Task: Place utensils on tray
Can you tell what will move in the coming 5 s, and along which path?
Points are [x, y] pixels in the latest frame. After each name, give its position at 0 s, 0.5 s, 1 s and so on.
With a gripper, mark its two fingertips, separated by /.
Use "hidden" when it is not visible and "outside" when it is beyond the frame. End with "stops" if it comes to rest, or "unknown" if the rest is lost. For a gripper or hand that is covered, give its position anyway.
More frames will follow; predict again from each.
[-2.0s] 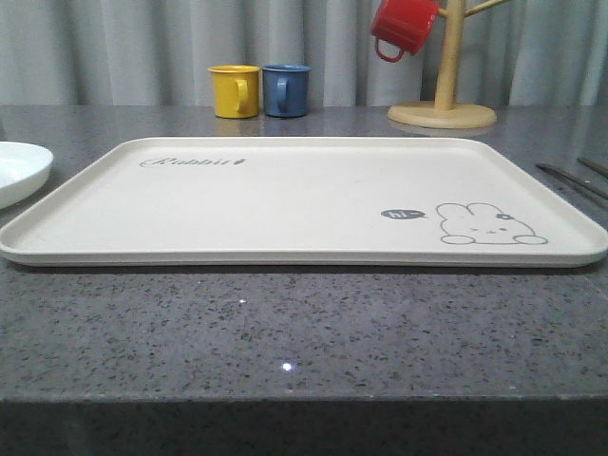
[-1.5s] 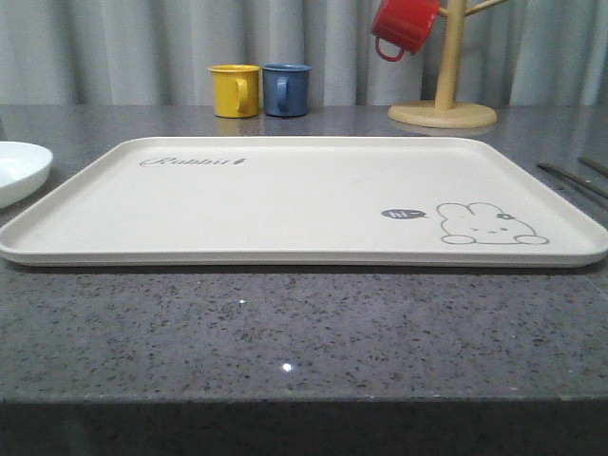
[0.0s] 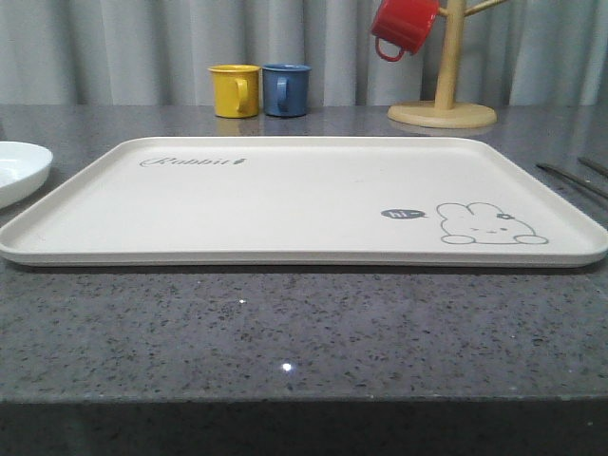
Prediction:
white round plate: [19, 173] [19, 173] [19, 173] [21, 151] [59, 132] [152, 165] [206, 191] stops
robot's left gripper: outside outside outside outside outside [112, 82]/[113, 82] [125, 149]/[144, 144] [116, 42]/[143, 38] outside outside outside

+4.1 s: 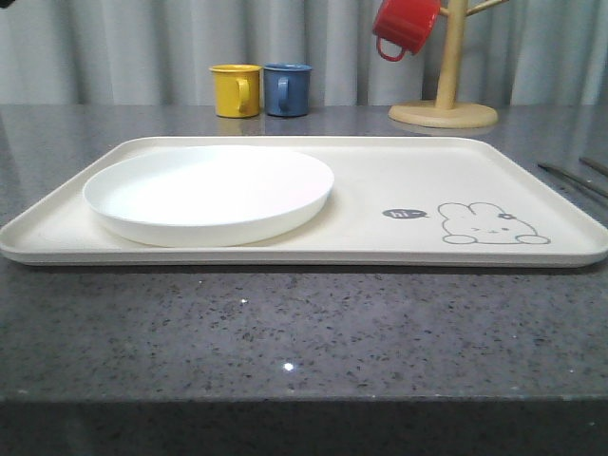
metal fork: [579, 183] [579, 183] [579, 183] [579, 183] [567, 167] [535, 125] [472, 145] [402, 197] stops
robot's right gripper: outside outside outside outside outside outside [426, 135]/[435, 136] [400, 182]/[412, 183] [418, 141]/[456, 142] outside outside

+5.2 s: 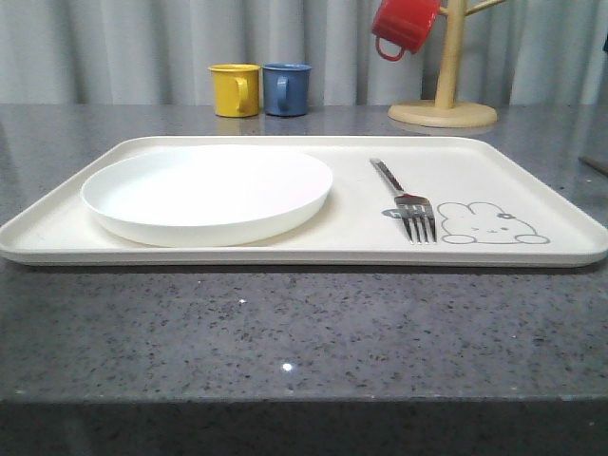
pair of metal chopsticks: [596, 167] [596, 167] [542, 152] [499, 150] [477, 172] [455, 194] stops
metal spoon: hidden hidden hidden hidden hidden hidden hidden hidden hidden [555, 155] [516, 176]
robot's right gripper: outside outside outside [478, 157]/[497, 161] [454, 183]/[487, 190] outside outside outside outside [540, 142]/[549, 144] [512, 159]/[520, 161]

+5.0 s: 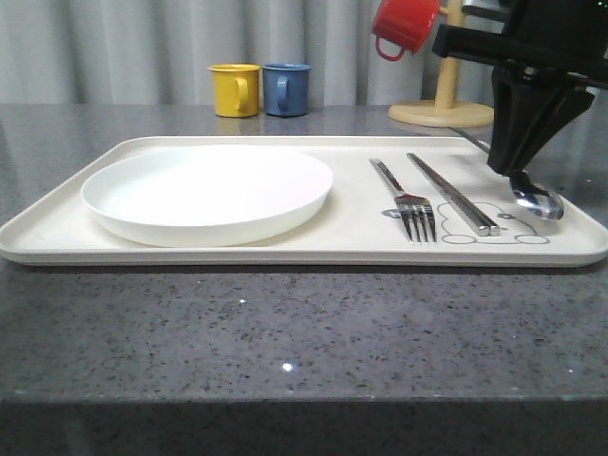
metal spoon: [515, 177] [513, 196] stops
robot's right gripper: [511, 161]/[520, 163] [496, 170]/[528, 175] [522, 50]/[555, 52] outside outside outside outside stops

